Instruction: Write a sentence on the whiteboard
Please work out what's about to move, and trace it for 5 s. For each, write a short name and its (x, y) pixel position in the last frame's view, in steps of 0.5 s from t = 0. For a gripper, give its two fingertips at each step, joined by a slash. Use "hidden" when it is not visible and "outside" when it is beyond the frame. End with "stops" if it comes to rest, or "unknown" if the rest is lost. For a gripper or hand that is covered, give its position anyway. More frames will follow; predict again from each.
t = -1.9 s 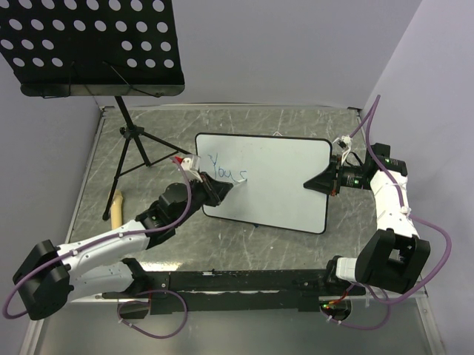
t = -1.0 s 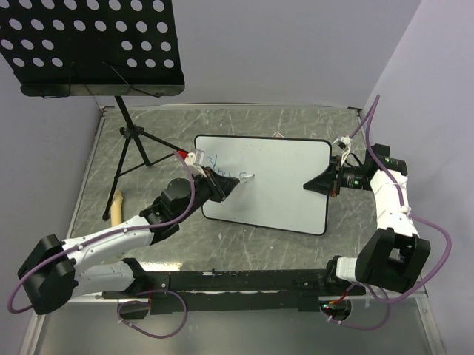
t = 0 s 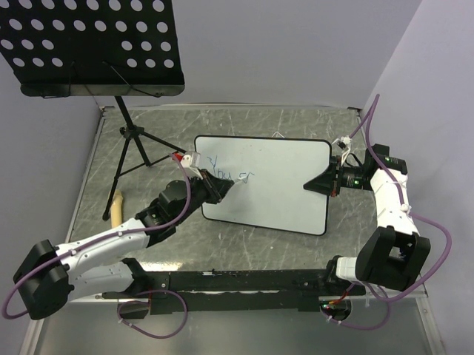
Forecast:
robot's left gripper: (230, 181)/(231, 181) (232, 185)/(234, 185) (235, 185)/(236, 185) (236, 180)/(237, 180) (236, 177)/(238, 177) (236, 181)/(237, 181) (238, 186)/(240, 186) (234, 179)/(236, 179) (239, 179)/(240, 179) (239, 179)/(241, 179) (239, 186)/(240, 186)

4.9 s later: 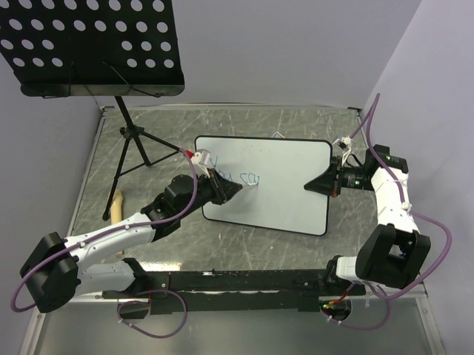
white marker pen: (241, 186) (240, 186) (241, 179) (243, 179) (246, 180) (247, 183) (247, 187) (246, 188) (238, 179) (233, 179) (235, 188)
robot's left gripper: (239, 185)/(240, 185) (238, 184)/(239, 184) (238, 178)/(240, 178) (240, 178)/(241, 178) (245, 177)/(246, 177) (244, 182)/(245, 182) (244, 186)/(245, 186) (245, 188)/(246, 188) (234, 174)/(235, 174) (229, 179)/(230, 179) (232, 186)/(233, 186)

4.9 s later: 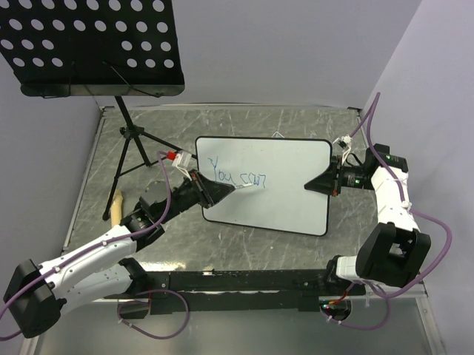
white marker pen: (236, 188) (233, 190) (231, 192) (229, 195) (226, 199) (225, 198) (228, 194) (230, 190) (231, 190) (232, 192) (233, 195)
robot's left gripper: (232, 186)/(233, 186) (233, 188)/(234, 189) (234, 190)/(234, 190) (225, 194)/(226, 194) (220, 200)/(221, 200) (221, 196)/(222, 196) (226, 188)/(228, 188) (228, 188)/(229, 188) (230, 188)/(231, 188) (230, 189)/(231, 189) (231, 195)/(232, 195)

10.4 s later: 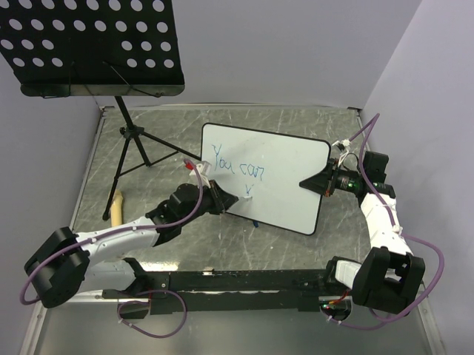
white marker pen: (237, 198) (240, 197) (241, 197) (239, 200) (237, 199) (239, 196) (243, 195) (245, 195) stops

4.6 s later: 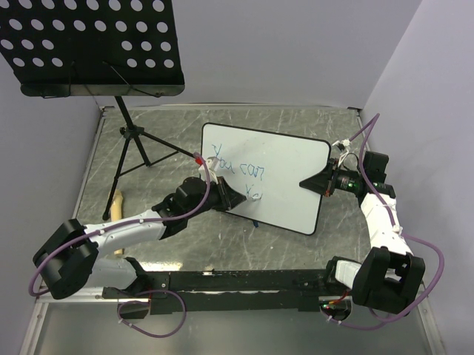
white marker pen: (245, 198) (248, 196) (251, 195) (253, 194) (252, 198) (253, 203) (254, 198) (251, 196) (250, 199) (256, 203) (265, 204)
robot's left gripper: (243, 197)/(244, 197) (244, 201)/(245, 201) (248, 198)/(250, 198) (252, 192)/(253, 192) (250, 197)/(251, 197) (252, 203)/(253, 203) (253, 198)/(254, 198) (249, 195)/(250, 195) (246, 198)/(247, 198) (254, 203)/(255, 203) (265, 201)/(266, 201)

